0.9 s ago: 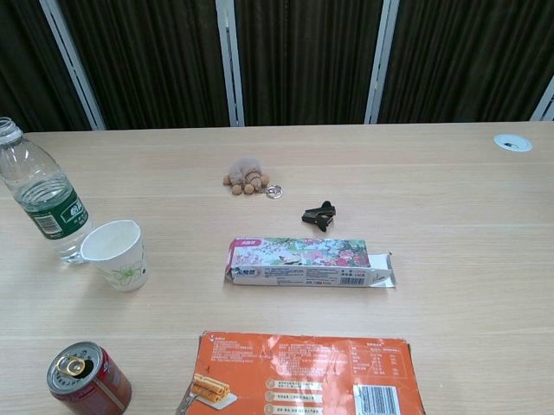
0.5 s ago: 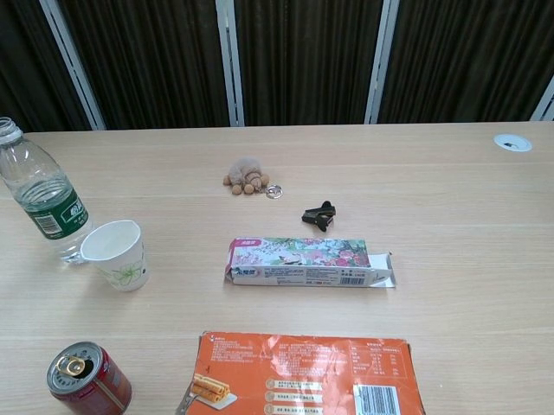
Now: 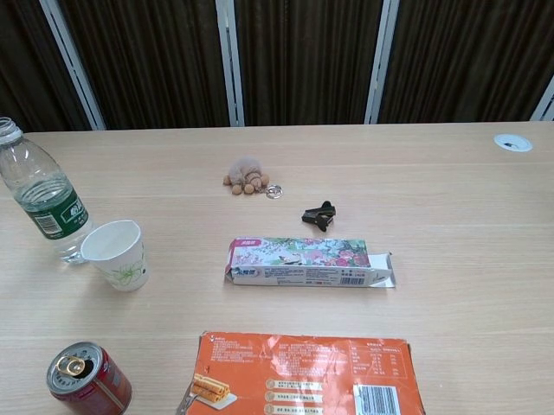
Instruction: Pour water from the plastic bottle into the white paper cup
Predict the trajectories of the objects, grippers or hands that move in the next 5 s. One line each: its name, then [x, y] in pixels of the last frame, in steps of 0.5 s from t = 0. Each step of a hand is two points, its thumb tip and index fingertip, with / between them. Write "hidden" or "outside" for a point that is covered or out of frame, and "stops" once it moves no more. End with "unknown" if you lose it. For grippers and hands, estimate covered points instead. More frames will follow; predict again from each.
clear plastic water bottle with green label: [47, 196] [47, 196] [48, 196] [52, 195] [62, 185] [52, 145] [14, 140] [7, 182] [37, 195] [43, 195] [43, 189]
left robot hand: outside outside [59, 230]/[58, 160] [82, 226]/[87, 164] [94, 201]/[99, 164] [82, 158]/[83, 140] [31, 167]/[39, 142] [25, 212]/[28, 156] [47, 220]/[67, 172] [47, 218]/[78, 172] [44, 212]/[79, 167]

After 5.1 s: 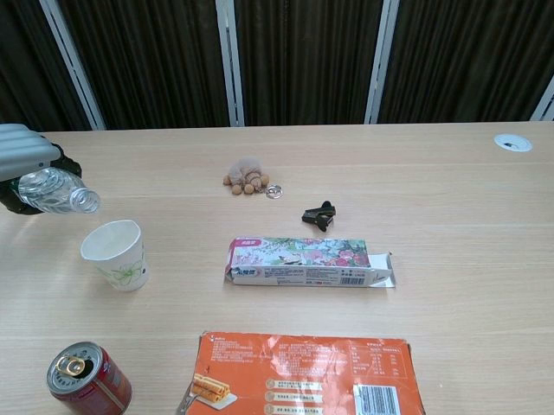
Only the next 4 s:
clear plastic water bottle with green label: [43, 188] [45, 181] [47, 176] [44, 165] [48, 127] [63, 126] [72, 156] [81, 177] [82, 180]
left robot hand: [43, 211]/[80, 166] [42, 203]/[84, 159] [49, 200]/[84, 154] [58, 190]/[77, 140] [75, 147]/[80, 119] [92, 137]/[92, 118] [100, 167]/[101, 148] [110, 185]/[104, 160] [106, 184]/[100, 141]

